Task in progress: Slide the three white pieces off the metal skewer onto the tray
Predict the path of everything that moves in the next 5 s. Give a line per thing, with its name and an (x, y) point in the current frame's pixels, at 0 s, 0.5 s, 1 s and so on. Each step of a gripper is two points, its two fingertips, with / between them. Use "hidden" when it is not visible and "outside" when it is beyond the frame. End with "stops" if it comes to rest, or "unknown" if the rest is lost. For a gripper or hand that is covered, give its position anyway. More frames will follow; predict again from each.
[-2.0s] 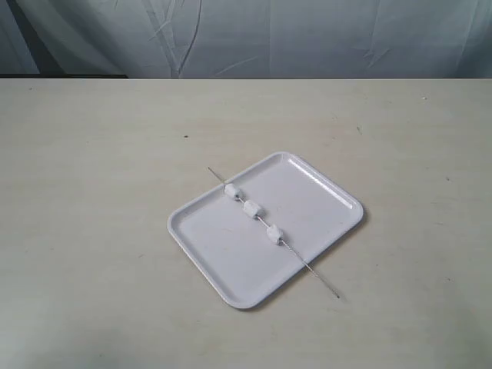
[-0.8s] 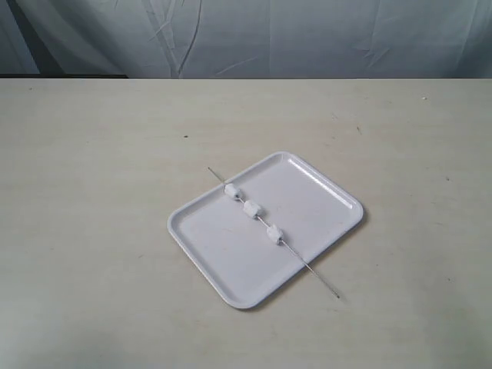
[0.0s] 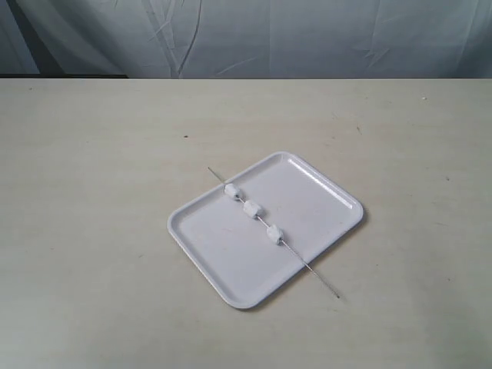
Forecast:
metal skewer: (274, 232) (274, 232) (274, 232) (274, 232) (274, 232) (274, 232) (274, 232) (274, 232) (274, 232) (273, 232) (263, 230)
white marshmallow piece: (233, 191) (233, 191) (233, 191) (233, 191) (233, 191) (233, 191) (233, 191) (233, 191) (233, 191) (232, 191) (221, 189)
white marshmallow piece: (252, 209) (252, 209) (252, 209) (252, 209) (252, 209) (252, 209) (252, 209) (252, 209) (252, 209) (252, 209) (242, 207)
robot's left gripper: outside outside outside outside outside (144, 139)/(159, 141) (163, 187)/(179, 185) (169, 179)/(185, 176) stops
robot's right gripper: outside outside outside outside outside (362, 183)/(385, 175) (322, 290)/(347, 276) (313, 293)/(337, 277) (303, 305)/(326, 286) (310, 298)/(321, 289) (315, 295)/(316, 294)

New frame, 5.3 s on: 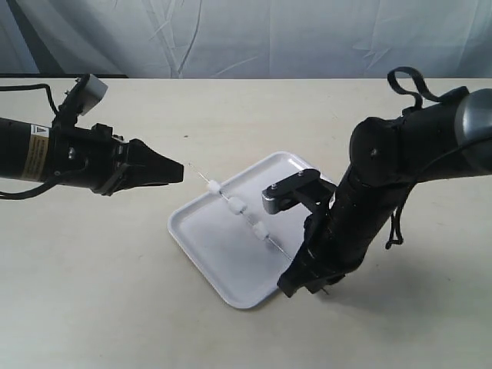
metal skewer: (258, 228) (265, 226) (272, 223) (264, 207) (258, 198) (256, 201) (259, 211) (265, 224) (270, 251) (276, 240) (286, 218)
white marshmallow piece: (215, 188) (219, 175) (222, 163) (220, 146) (219, 137) (214, 135) (214, 136) (212, 133) (203, 121) (207, 178) (225, 200)
white marshmallow piece: (237, 205) (241, 197) (246, 188) (241, 172) (237, 163) (236, 166) (240, 174) (245, 186) (249, 214) (254, 198) (266, 174)
white marshmallow piece: (261, 230) (267, 227) (273, 224) (266, 211) (260, 203) (258, 206) (261, 216) (267, 229) (275, 260) (280, 248) (287, 225)
robot's left gripper: (170, 178)/(185, 174) (184, 152)/(196, 141) (199, 148)/(210, 135) (199, 157)/(218, 140) (214, 149)/(225, 126) (216, 143)/(225, 121) (218, 139)/(222, 132) (215, 138)/(218, 131) (207, 124)/(211, 117) (204, 183)/(211, 178) (229, 199)/(241, 187)
robot's right gripper: (308, 288)/(309, 288) (314, 281)/(315, 280) (323, 301)/(324, 300) (307, 288)/(308, 287) (300, 287)/(301, 286) (294, 285)/(295, 284) (295, 294)/(296, 294) (305, 321)/(305, 321) (319, 358)/(320, 357) (323, 359)/(324, 358) (320, 334)/(321, 333)

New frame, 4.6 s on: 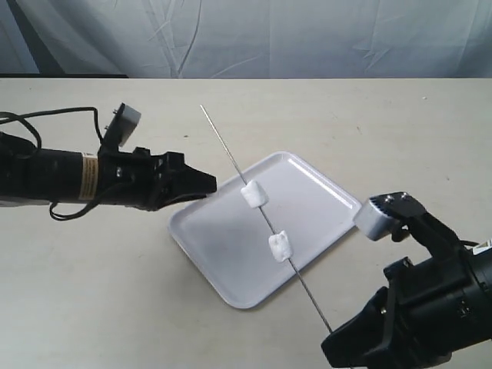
metal skewer: (278, 238) (288, 214) (285, 158) (276, 154) (268, 157) (265, 162) (263, 167) (260, 205) (257, 229) (251, 185) (251, 171)
white marshmallow piece: (208, 190) (229, 202) stops
white marshmallow piece: (254, 194) (269, 169) (274, 120) (265, 115) (257, 117) (252, 121) (247, 126) (211, 102) (183, 106) (217, 180) (225, 256)
white marshmallow piece: (281, 246) (289, 220) (286, 167) (277, 162) (269, 165) (268, 170) (266, 176) (262, 211) (260, 233) (255, 194) (255, 181)
robot's left gripper: (209, 194)/(220, 187) (223, 180)/(232, 165) (215, 137)/(223, 121) (245, 125)/(253, 109) (253, 127)/(261, 111) (254, 130)/(262, 114) (256, 123)/(260, 116) (220, 95)/(223, 88) (181, 82)/(183, 75) (219, 179)/(227, 178) (242, 218)/(256, 215)
robot's right gripper: (323, 354)/(323, 353) (320, 322)/(321, 321) (302, 260)/(303, 260) (291, 254)/(292, 254) (285, 258)/(286, 258) (281, 260)/(282, 260) (285, 264)/(286, 264) (292, 319)/(293, 318) (298, 341)/(298, 341) (281, 291)/(282, 291) (282, 287)/(282, 287)

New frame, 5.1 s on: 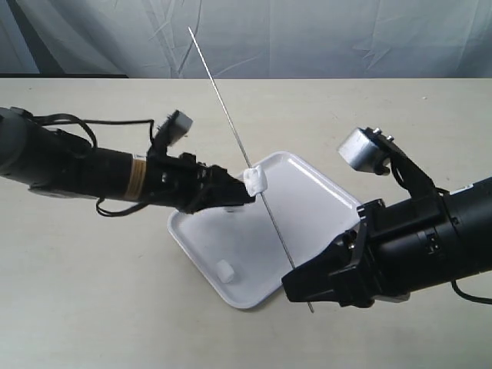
metal skewer: (251, 170) (286, 121) (280, 127) (273, 130) (268, 130) (267, 129) (265, 127) (262, 188) (263, 252) (273, 224) (281, 226)
white marshmallow piece: (255, 180) (288, 133) (282, 138) (276, 141) (271, 142) (269, 140) (267, 139) (232, 105) (185, 98) (195, 152) (217, 183)
robot's left gripper: (246, 203)/(258, 199) (220, 143)/(226, 132) (252, 143)/(259, 132) (267, 138)/(274, 128) (270, 142)/(277, 132) (271, 141)/(276, 133) (274, 133)/(276, 130) (237, 106)/(239, 102) (166, 58)/(168, 54) (220, 173)/(224, 172) (233, 223)/(245, 222)
robot's right gripper: (282, 286)/(283, 286) (298, 230)/(299, 230) (290, 229)/(291, 229) (284, 234)/(285, 234) (277, 233)/(278, 233) (275, 235)/(276, 235) (272, 237)/(273, 237) (265, 289)/(266, 288) outside (282, 287)/(283, 287) (327, 266)/(328, 266)

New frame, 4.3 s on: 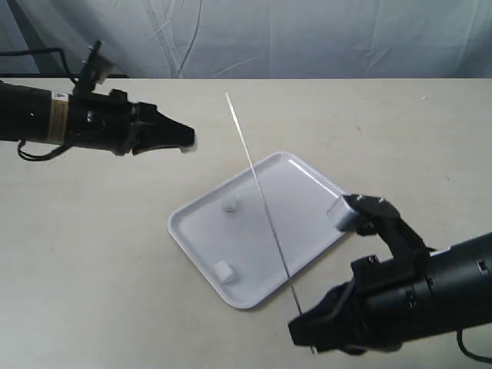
metal skewer: (271, 223) (279, 225) (287, 228) (294, 230) (291, 231) (288, 232) stops
white marshmallow piece: (188, 142) (210, 173) (232, 204) (252, 232) stops
robot's left gripper: (194, 142)/(197, 141) (238, 214)/(243, 214) (233, 221)/(248, 219) (241, 218)/(255, 216) (238, 210)/(257, 209) (226, 180)/(248, 183) (172, 101)/(195, 100) outside outside/(32, 138) outside outside
robot's right gripper: (288, 332)/(289, 332) (313, 255)/(314, 255) (334, 293)/(335, 293) (331, 301)/(332, 300) (326, 298)/(327, 297) (315, 297)/(333, 291) (295, 202)/(313, 195) outside outside outside outside

